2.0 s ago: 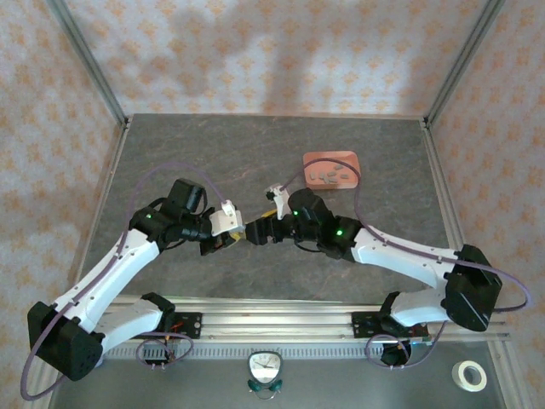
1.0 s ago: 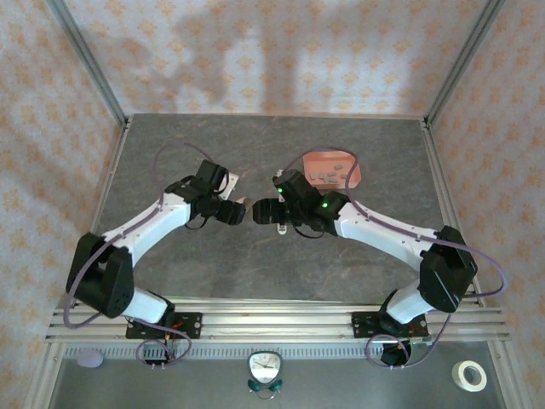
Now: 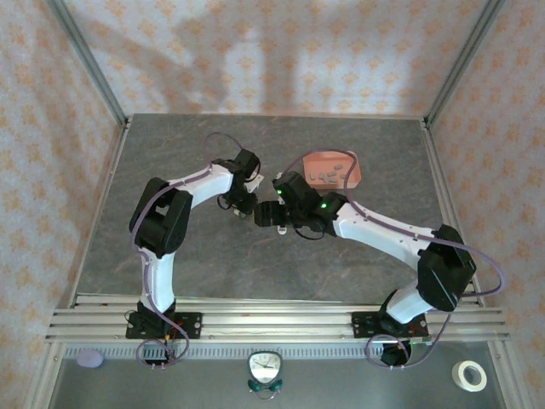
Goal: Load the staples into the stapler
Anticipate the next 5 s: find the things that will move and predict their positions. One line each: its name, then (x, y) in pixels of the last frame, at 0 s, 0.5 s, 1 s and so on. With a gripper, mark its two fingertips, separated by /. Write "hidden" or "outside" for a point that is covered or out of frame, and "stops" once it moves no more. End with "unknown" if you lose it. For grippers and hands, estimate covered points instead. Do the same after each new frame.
beige mini stapler: (239, 209) (234, 210) (235, 222) hidden hidden hidden (250, 228) (250, 220) (250, 213) (253, 215) (257, 219)
robot's left gripper: (240, 205)/(248, 209) (237, 209)/(244, 211) (237, 223)/(242, 227) (233, 227)/(235, 235) (234, 229)/(237, 236) (235, 228)/(238, 238) (229, 220)/(240, 241) (233, 218)/(246, 231) (240, 215)/(251, 231) (243, 215)/(253, 232) (252, 215)/(257, 230)
robot's right gripper: (259, 216)/(280, 214) (263, 219)/(284, 218) (266, 216)/(282, 218) (241, 229)/(256, 229) (233, 231)/(247, 231) (234, 230)/(239, 229) (255, 226)/(259, 225) (260, 218)/(264, 215) (257, 214)/(260, 210) (263, 213)/(265, 208) (265, 222)/(266, 216)

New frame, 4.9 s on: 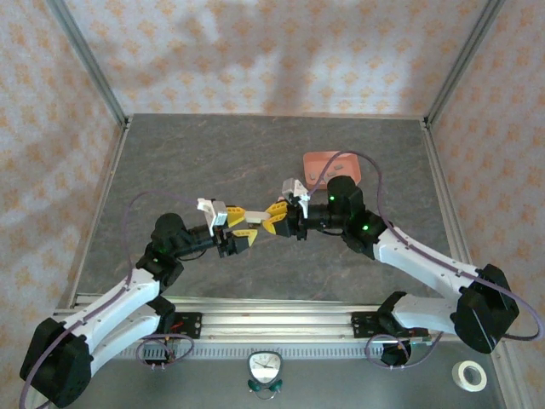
beige mini stapler: (256, 219) (257, 221) (257, 223) (258, 226) (255, 230) (253, 233) (255, 233) (261, 228) (262, 228) (262, 229) (258, 231)
robot's left gripper: (250, 215)/(257, 231) (256, 219)/(259, 231) (258, 224)/(260, 234) (254, 228)/(255, 232) (249, 239)/(249, 243) (249, 237)/(249, 241) (249, 235)/(250, 239) (250, 227)/(253, 242) (254, 222)/(257, 238) (256, 231)/(256, 237) (253, 235)/(253, 237)
robot's right gripper: (265, 221)/(266, 216) (265, 224)/(266, 219) (265, 226)/(266, 220) (268, 228)/(272, 212) (262, 238)/(265, 220) (260, 242)/(263, 223) (257, 242)/(259, 225) (261, 234)/(261, 228) (265, 233)/(265, 227) (265, 233)/(265, 228) (255, 239)/(256, 221)

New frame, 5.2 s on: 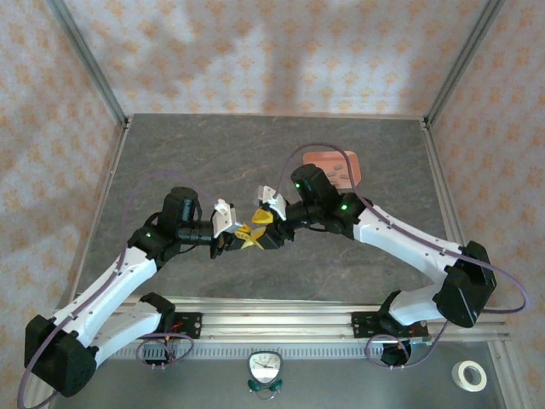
beige mini stapler: (255, 232) (281, 254) (307, 277) (318, 286) (318, 286) (318, 286) (318, 286) (318, 286) hidden hidden (275, 241)
robot's left gripper: (252, 235)/(252, 237) (252, 234)/(252, 234) (251, 223)/(255, 233) (248, 226)/(253, 240) (246, 233)/(249, 252) (245, 240)/(247, 260) (245, 240)/(247, 260) (246, 241)/(248, 261) (246, 242)/(248, 262) (248, 242)/(249, 262) (256, 225)/(262, 242)
robot's right gripper: (252, 239)/(254, 222) (253, 231)/(259, 214) (276, 226)/(293, 220) (308, 244)/(329, 240) (315, 256)/(324, 235) (320, 283)/(318, 261) (315, 289)/(312, 270) (313, 291)/(310, 275) (310, 288)/(310, 279) (294, 265)/(294, 260) (275, 245)/(276, 239)

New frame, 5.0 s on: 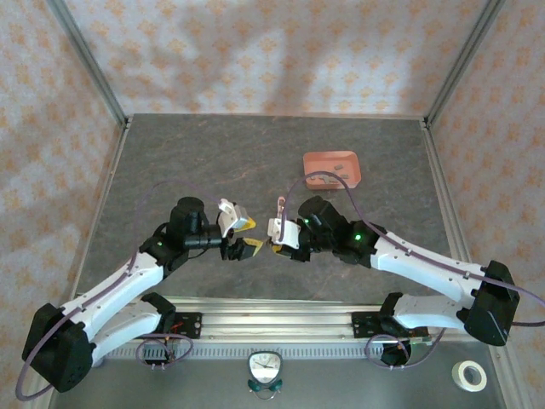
beige mini stapler: (275, 241) (272, 238) (270, 233) (270, 221) (272, 222) (274, 223) (275, 224) (274, 222) (275, 219) (278, 225) (279, 229)
robot's left gripper: (255, 225)/(262, 243) (259, 222)/(266, 233) (257, 224)/(265, 234) (251, 228)/(261, 236) (247, 213)/(259, 232) (256, 209)/(266, 224) (256, 212)/(266, 224) (257, 214)/(267, 225) (264, 211)/(275, 223) (262, 217)/(269, 237) (265, 223)/(268, 247)
robot's right gripper: (275, 245)/(276, 239) (272, 240)/(273, 234) (271, 236)/(272, 230) (270, 223)/(272, 217) (276, 225)/(278, 219) (276, 227)/(277, 222) (275, 226)/(276, 221) (273, 217)/(275, 212) (272, 207)/(275, 201) (278, 211)/(280, 206) (274, 224)/(276, 219)

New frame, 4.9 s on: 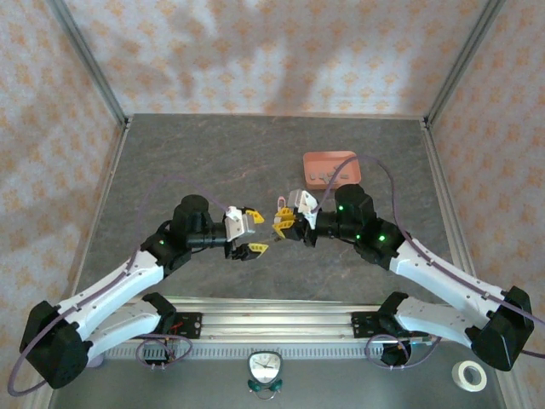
beige mini stapler: (280, 229) (275, 229) (271, 227) (271, 227) (263, 215) (259, 213) (257, 218) (261, 217) stops
robot's left gripper: (264, 221)/(268, 245) (268, 225)/(270, 249) (276, 224)/(277, 243) (281, 225)/(281, 240) (273, 216)/(275, 220) (251, 226)/(255, 226) (256, 217)/(260, 216) (260, 214)/(264, 214) (260, 218)/(264, 218) (256, 220)/(266, 220) (243, 208)/(263, 205)
robot's right gripper: (275, 223)/(277, 218) (271, 225)/(272, 219) (269, 225)/(270, 220) (268, 224)/(269, 218) (277, 207)/(290, 192) (291, 205)/(308, 201) (295, 210)/(312, 208) (297, 209)/(314, 207) (298, 211)/(315, 209) (298, 211)/(316, 208) (294, 191)/(313, 189)

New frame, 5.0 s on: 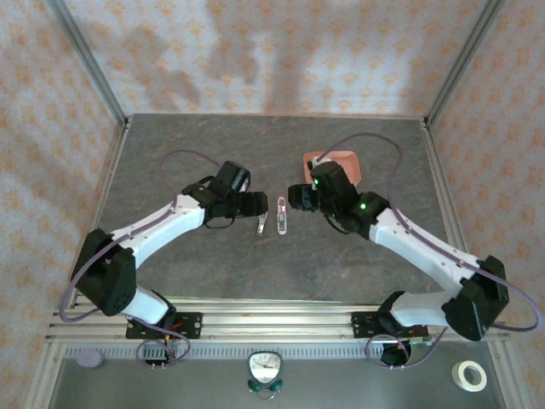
pink tray of staples: (332, 170) (332, 170) (332, 170) (333, 174) (333, 190) (331, 208) (332, 213) stops
robot's left gripper: (244, 208)/(263, 205) (240, 211)/(257, 206) (255, 214)/(268, 213) (238, 194)/(259, 194) (213, 201)/(238, 202) (206, 195)/(231, 203) (206, 195)/(231, 207) (208, 210)/(234, 221) (216, 226)/(240, 227) (221, 217)/(244, 215) (223, 219)/(246, 216)
robot's right gripper: (294, 191)/(313, 189) (303, 171)/(321, 174) (321, 168)/(337, 171) (320, 180)/(334, 182) (319, 203)/(333, 204) (320, 221)/(335, 223) (322, 226)/(337, 229) (324, 218)/(341, 220) (325, 212)/(341, 214) (332, 213)/(346, 217) (334, 206)/(346, 214)

